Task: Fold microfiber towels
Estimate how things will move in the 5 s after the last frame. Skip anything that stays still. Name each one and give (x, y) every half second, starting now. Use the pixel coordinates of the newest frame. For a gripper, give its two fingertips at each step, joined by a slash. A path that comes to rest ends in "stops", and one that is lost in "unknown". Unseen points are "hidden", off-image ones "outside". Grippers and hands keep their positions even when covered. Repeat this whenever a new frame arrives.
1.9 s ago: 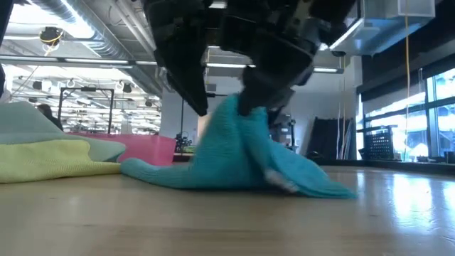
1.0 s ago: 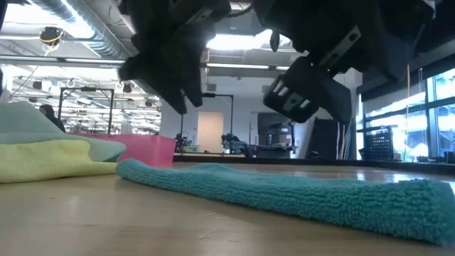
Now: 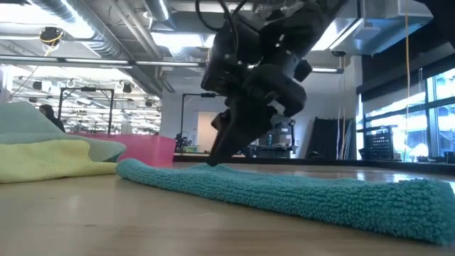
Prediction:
teal microfiber towel: (299, 195) (298, 188) (306, 178) (313, 176) (313, 176) (313, 176) (313, 176) (313, 176) (313, 172) (313, 163) (313, 154)
robot's left gripper: outside outside outside outside (232, 75)/(234, 73) (262, 122)/(249, 127) (270, 164)/(251, 174) (277, 184)/(258, 195) (271, 189)/(262, 194) (291, 137)/(290, 137) (300, 114)/(300, 114)
robot's right gripper: (217, 166)/(211, 169) (240, 189)/(237, 190) (278, 181)/(277, 179) (290, 139)/(288, 142) (358, 114)/(352, 125) (384, 76)/(380, 92) (398, 72)/(397, 89) (401, 69)/(402, 86) (387, 65)/(387, 83) (390, 62)/(380, 79) (384, 100)/(364, 113)

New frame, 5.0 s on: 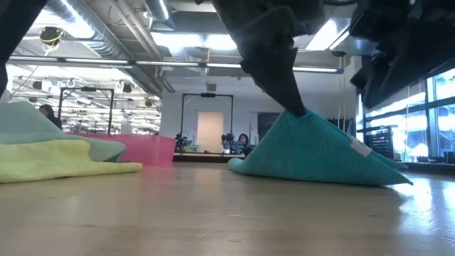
teal microfiber towel: (313, 154) (312, 152) (311, 150) (315, 135) (305, 137) (289, 150) (279, 154) (281, 157) (281, 161) (280, 165) (280, 169)
robot's left gripper: (300, 114)/(300, 114) (298, 115)/(298, 115) (291, 106)/(291, 106) (271, 94)/(271, 94) (255, 90)/(255, 90) (248, 122)/(248, 122) (253, 125)/(253, 125) (260, 131)/(260, 132) (260, 131)/(260, 131) (253, 131)/(254, 132) (237, 108)/(239, 108)
robot's right gripper: (384, 100)/(364, 113) (392, 163)/(368, 170) (387, 173)/(380, 174) (387, 129)/(386, 129) (366, 108)/(364, 109) (331, 135)/(330, 136) (325, 153)/(324, 153) (326, 153)/(325, 153) (326, 153)/(325, 153) (328, 153)/(325, 156) (315, 131)/(318, 138)

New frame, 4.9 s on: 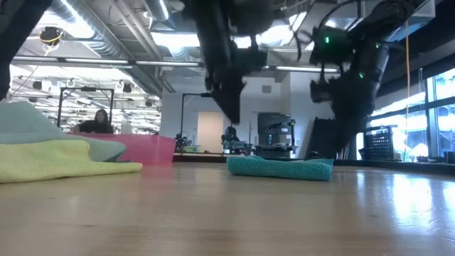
teal microfiber towel: (280, 169) (280, 169) (280, 169) (280, 169) (281, 169) (275, 169) (263, 170) (256, 170) stops
robot's left gripper: (236, 121)/(238, 122) (217, 48)/(219, 47) (179, 7)/(180, 6) outside outside outside outside outside (190, 29)/(193, 26) (219, 64)/(216, 61) (242, 148)/(229, 155)
robot's right gripper: (330, 145)/(332, 149) (295, 129)/(300, 144) (286, 157)/(289, 163) (297, 162)/(300, 177) (310, 164)/(311, 180) (306, 177)/(308, 187) (291, 187)/(291, 189) (285, 175)/(286, 181) (300, 142)/(302, 151) (317, 72)/(316, 85) (375, 88)/(375, 103)

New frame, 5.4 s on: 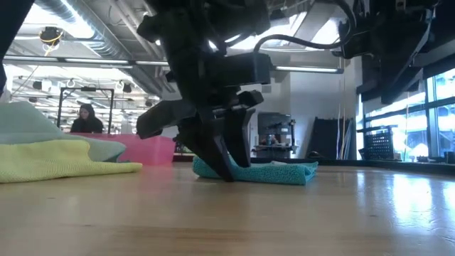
teal microfiber towel: (255, 171) (255, 171) (231, 154) (205, 132) (170, 106) (144, 116) (143, 127) (134, 138) (121, 134) (107, 129) (105, 128)
robot's left gripper: (245, 175)/(231, 185) (245, 180)/(240, 183) (220, 173)/(220, 173) (206, 102)/(206, 102) (172, 81)/(172, 81) (151, 95)/(151, 95) (146, 109)/(146, 109) (143, 130)/(143, 130) (122, 127)/(122, 127) (104, 112)/(104, 112) (123, 119)/(123, 119)
robot's right gripper: (387, 87)/(387, 104) (394, 84)/(394, 102) (393, 84)/(391, 101) (374, 89)/(373, 103) (372, 87)/(371, 102) (373, 86)/(374, 102) (373, 86)/(374, 102) (381, 83)/(381, 100) (381, 83)/(381, 100) (379, 84)/(379, 100) (385, 81)/(384, 99)

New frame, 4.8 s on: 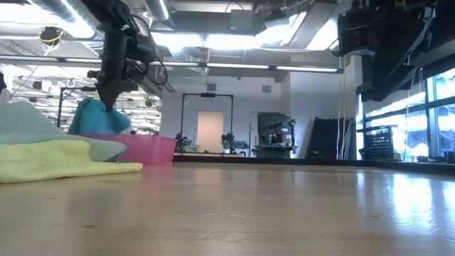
teal microfiber towel: (100, 127) (113, 131) (106, 129) (133, 137) (158, 128) (144, 128) (112, 139) (110, 141) (108, 142) (107, 144) hidden
robot's left gripper: (110, 112)/(110, 112) (130, 122)/(130, 122) (107, 112)/(107, 112) (137, 134)/(137, 134) (158, 124)/(158, 124) (142, 107)/(142, 107) (115, 121)/(115, 121) (114, 109)/(114, 109) (156, 103)/(156, 103) (112, 139)/(112, 139) (110, 139)/(111, 139)
robot's right gripper: (379, 84)/(378, 101) (389, 80)/(387, 98) (387, 81)/(385, 99) (423, 62)/(419, 87) (417, 66)/(413, 89) (396, 73)/(396, 94) (392, 73)/(394, 93) (388, 71)/(389, 92) (393, 68)/(395, 90) (391, 67)/(394, 89) (391, 63)/(394, 86)

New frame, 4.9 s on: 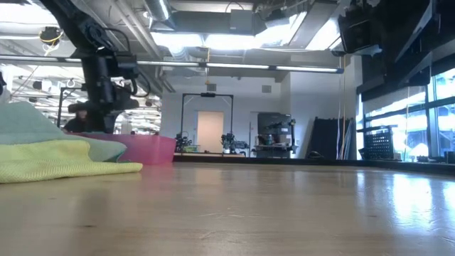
robot's left gripper: (110, 139)/(110, 139) (108, 138)/(117, 138) (122, 135)/(134, 133) (145, 137)/(155, 135) (118, 156)/(128, 157) (123, 149)/(133, 150) (131, 147)/(141, 147) (118, 123)/(124, 122) (143, 108)/(149, 104) (126, 159)/(132, 161) (112, 156)/(117, 159)
robot's right gripper: (390, 64)/(393, 87) (394, 61)/(397, 85) (394, 61)/(396, 84) (391, 58)/(394, 83) (388, 48)/(392, 74) (385, 48)/(389, 74) (397, 41)/(400, 70) (365, 59)/(364, 81) (355, 62)/(355, 82) (357, 53)/(361, 77) (376, 44)/(379, 71)

